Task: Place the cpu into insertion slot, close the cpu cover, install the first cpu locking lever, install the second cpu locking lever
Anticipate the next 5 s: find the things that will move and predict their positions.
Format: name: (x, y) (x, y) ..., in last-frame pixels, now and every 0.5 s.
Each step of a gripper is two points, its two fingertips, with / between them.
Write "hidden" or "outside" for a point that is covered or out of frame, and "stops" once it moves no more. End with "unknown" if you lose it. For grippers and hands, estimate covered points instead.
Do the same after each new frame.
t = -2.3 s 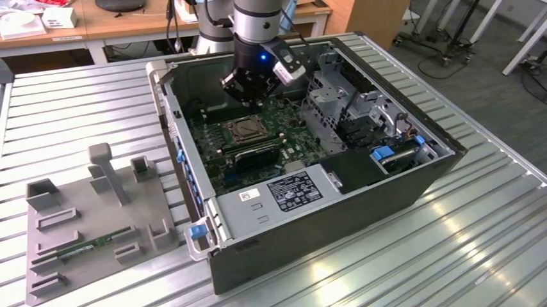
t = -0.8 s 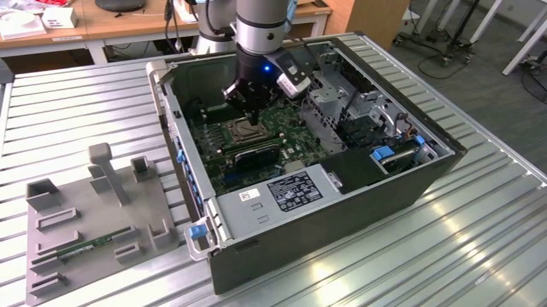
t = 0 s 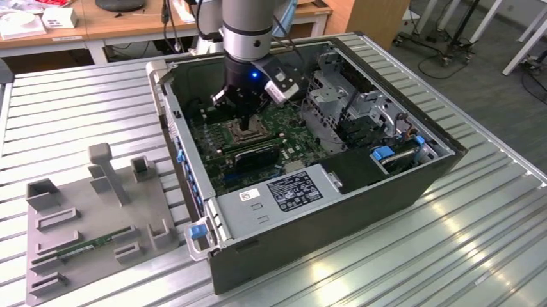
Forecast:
gripper: (245, 129)/(245, 129) (243, 131)/(243, 131) (243, 132)/(242, 132) (243, 135)/(242, 135) (242, 136)/(242, 136) (242, 136)/(242, 136) (242, 136)/(242, 136) (242, 136)/(242, 136) (241, 137)/(241, 137) (239, 138)/(239, 139) (238, 140)/(238, 140)

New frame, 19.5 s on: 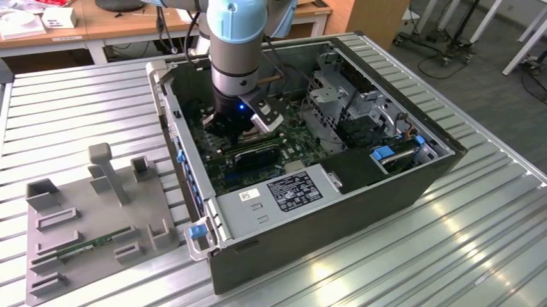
gripper: (234, 143)/(234, 143) (234, 144)/(234, 144) (234, 144)/(234, 144) (234, 141)/(234, 142) (234, 137)/(234, 137) (234, 132)/(234, 133) (236, 135)/(235, 135) (237, 134)/(237, 134) (244, 131)/(244, 131) (251, 129)/(251, 129) (250, 126)/(250, 126)

